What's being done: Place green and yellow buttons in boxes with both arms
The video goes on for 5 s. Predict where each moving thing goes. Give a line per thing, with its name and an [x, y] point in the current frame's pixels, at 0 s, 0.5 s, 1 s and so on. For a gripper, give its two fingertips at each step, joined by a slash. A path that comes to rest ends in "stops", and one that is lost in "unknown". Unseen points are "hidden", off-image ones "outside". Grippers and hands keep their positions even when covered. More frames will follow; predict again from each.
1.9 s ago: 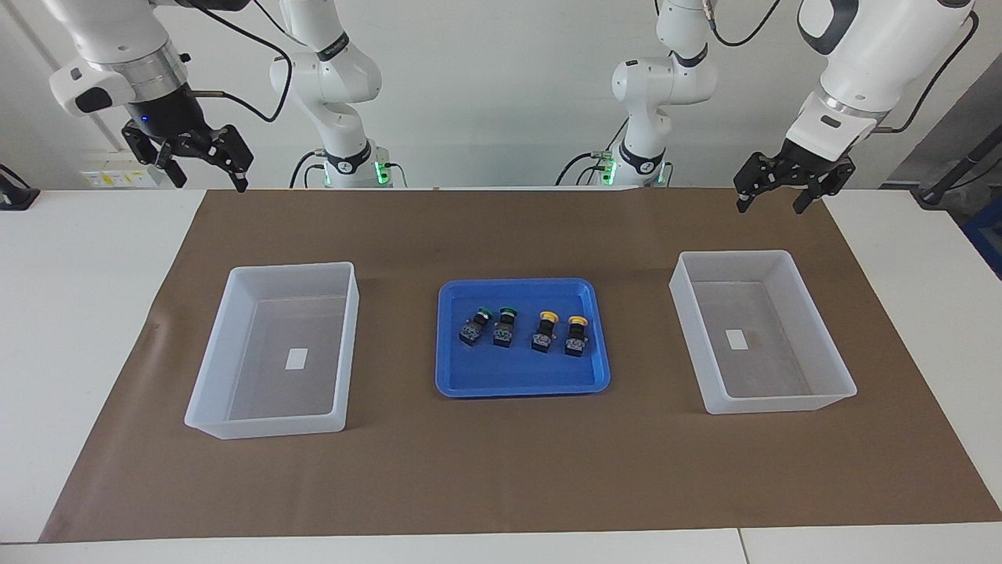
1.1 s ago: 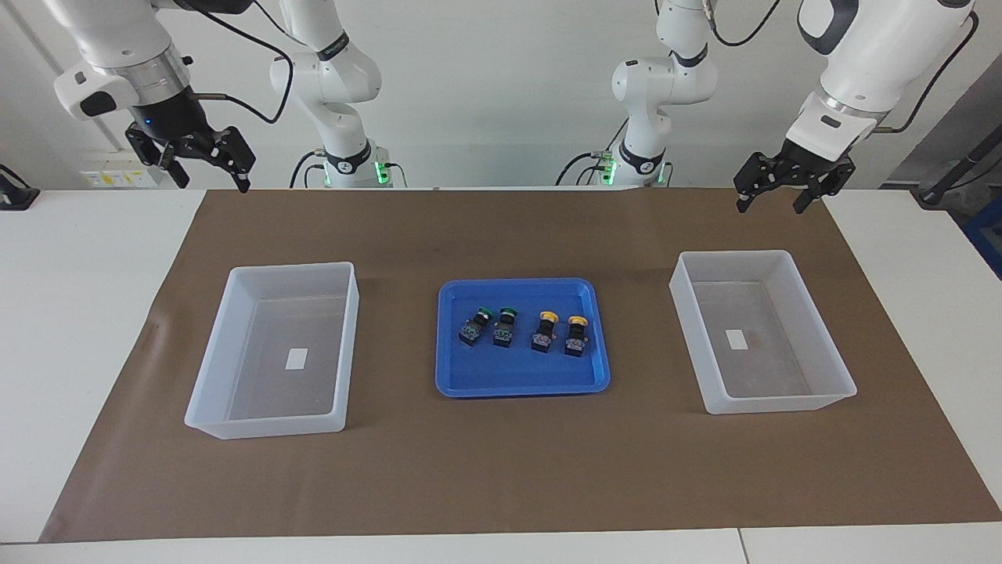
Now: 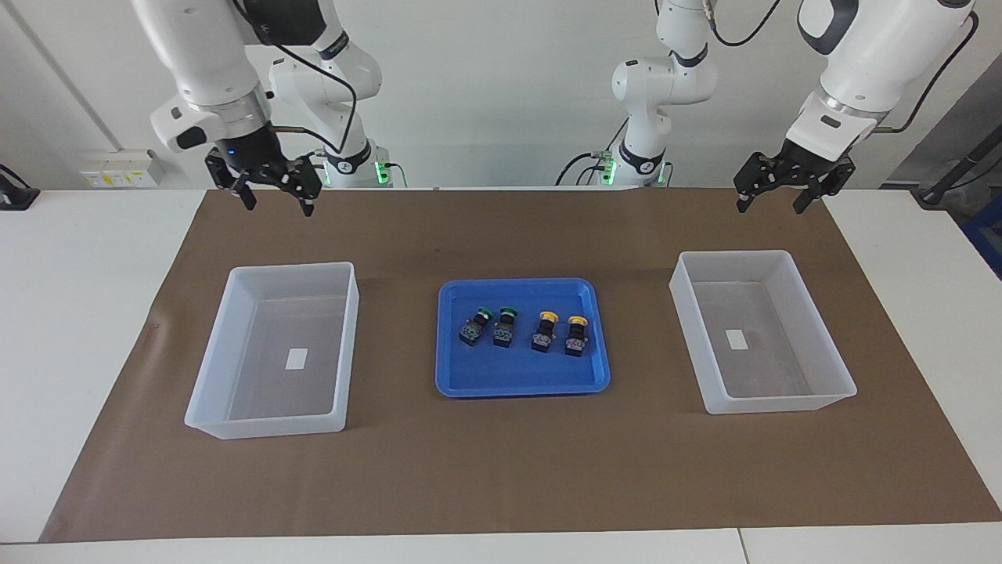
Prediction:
green button: [474, 327] [474, 327] [474, 327] [474, 327] [474, 327] [474, 327] [474, 327] [473, 326] [460, 309] [385, 303] [311, 333]
robot's right gripper: [261, 207]/[314, 213] [332, 243]/[382, 252] [415, 301]/[458, 316] [456, 319]/[492, 341] [456, 321]/[489, 346] [457, 321]/[487, 347] [456, 322]/[485, 347] [465, 330]/[479, 342] [451, 317]/[465, 328] [380, 307]/[397, 314] [285, 340]/[304, 343]

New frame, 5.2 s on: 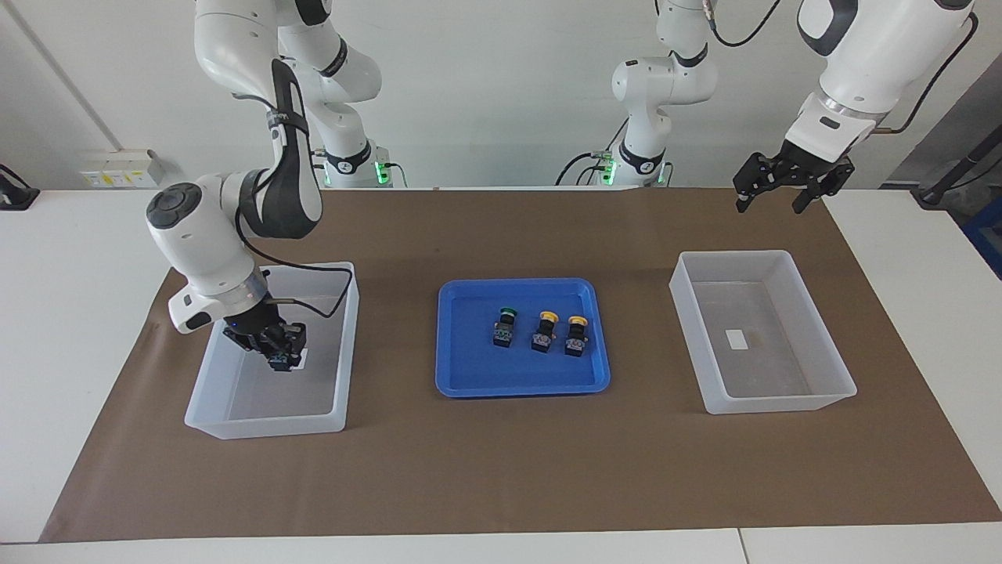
yellow button: [576, 335] [576, 335] [576, 335] [576, 335] [576, 335] [576, 335] [576, 335] [576, 335] [575, 335] [588, 333] [651, 326]
robot's left gripper: [744, 208]/[796, 208] [731, 213]/[784, 215] [674, 247]/[726, 250] [610, 301]/[657, 303] [580, 327]/[625, 330] [559, 335]/[602, 338] [556, 335]/[599, 338] [555, 334]/[592, 337] [559, 334]/[582, 336] [571, 334]/[586, 334] [638, 324]/[653, 322]
robot's right gripper: [277, 360]/[296, 361] [275, 363]/[293, 365] [265, 360]/[299, 362] [255, 338]/[300, 340] [300, 305]/[343, 315] [385, 285]/[422, 304] [430, 291]/[462, 313] [443, 304]/[475, 324] [449, 301]/[482, 320] [463, 303]/[497, 318] [484, 317]/[521, 325]

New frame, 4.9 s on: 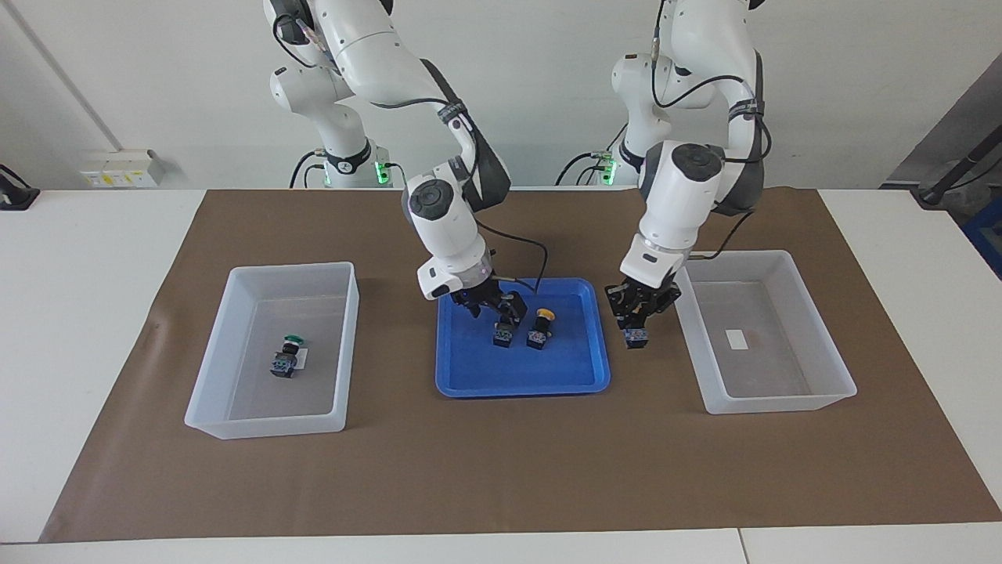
green button: [504, 327] [504, 327] [503, 326] [475, 317] [359, 321] [305, 330] [310, 338] [330, 334] stops
yellow button: [636, 329] [716, 320] [789, 322] [791, 352] [778, 366] stops
robot's left gripper: [624, 327]/[639, 325] [714, 316]/[729, 313] [784, 318]/[799, 316] [778, 354]/[792, 352] [770, 364]/[787, 363] [766, 358]/[810, 354] [772, 325]/[819, 322] [694, 305]/[743, 306] [594, 300]/[641, 307] [545, 319]/[588, 328] [524, 327]/[565, 337]
robot's right gripper: [479, 316]/[516, 325] [486, 319]/[521, 327] [494, 324]/[515, 328] [470, 314]/[488, 318] [348, 313]/[368, 315] [287, 329]/[306, 327] [278, 329]/[309, 326] [243, 314]/[291, 316] [216, 255]/[269, 259] [170, 184]/[225, 191] [176, 179]/[230, 186]

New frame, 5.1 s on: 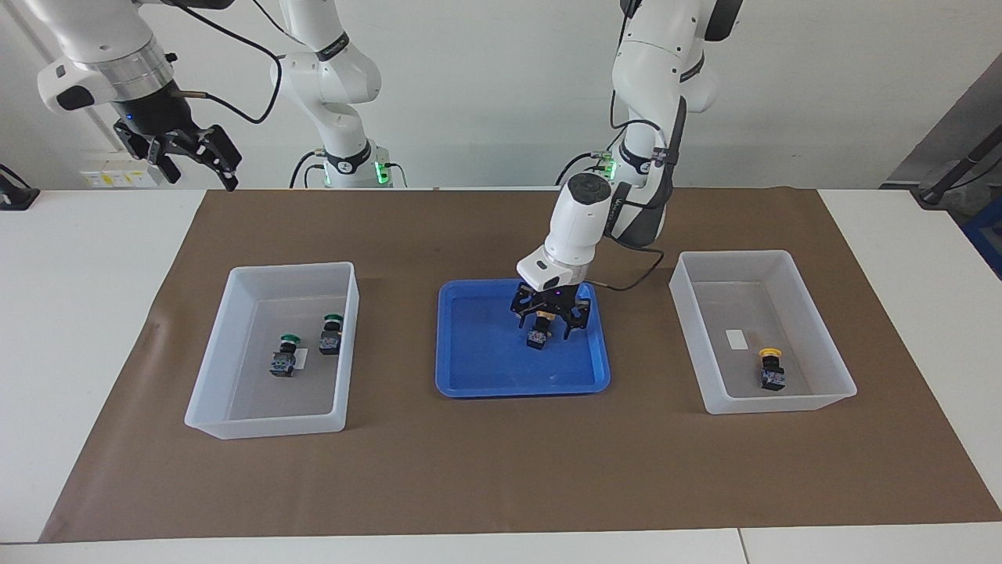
yellow button: [540, 327] [540, 329] [564, 333] [644, 331] [766, 343] [772, 356] [757, 359] [744, 365] stops
robot's left gripper: [523, 328]/[563, 338] [525, 337]/[556, 343] [544, 345]/[563, 348] [629, 341]/[649, 341] [750, 354]/[772, 353] [757, 366]/[780, 367] [745, 367]/[767, 371] [734, 355]/[784, 364] [726, 296]/[776, 300] [714, 257]/[768, 258] [726, 236]/[780, 236]
robot's right gripper: [177, 179]/[231, 187] [179, 178]/[232, 185] [180, 178]/[233, 185] [197, 180]/[253, 185] [203, 180]/[259, 184] [202, 179]/[258, 184] [205, 179]/[261, 183] [198, 183]/[255, 188] [192, 202]/[251, 206] stops

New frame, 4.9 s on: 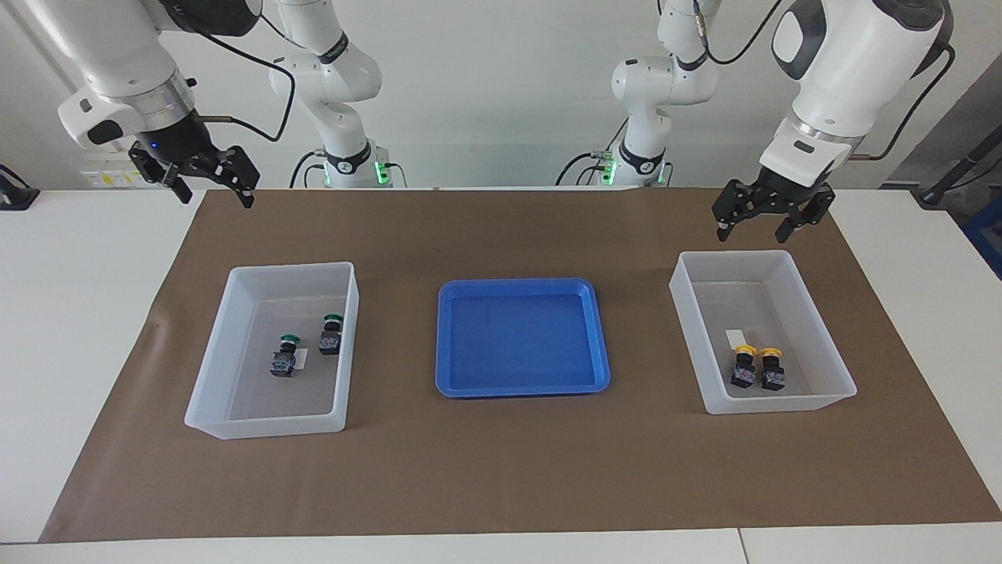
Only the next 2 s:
robot's left gripper: [725, 237]/[779, 238] [734, 227]/[787, 227] [737, 218]/[791, 218] stops

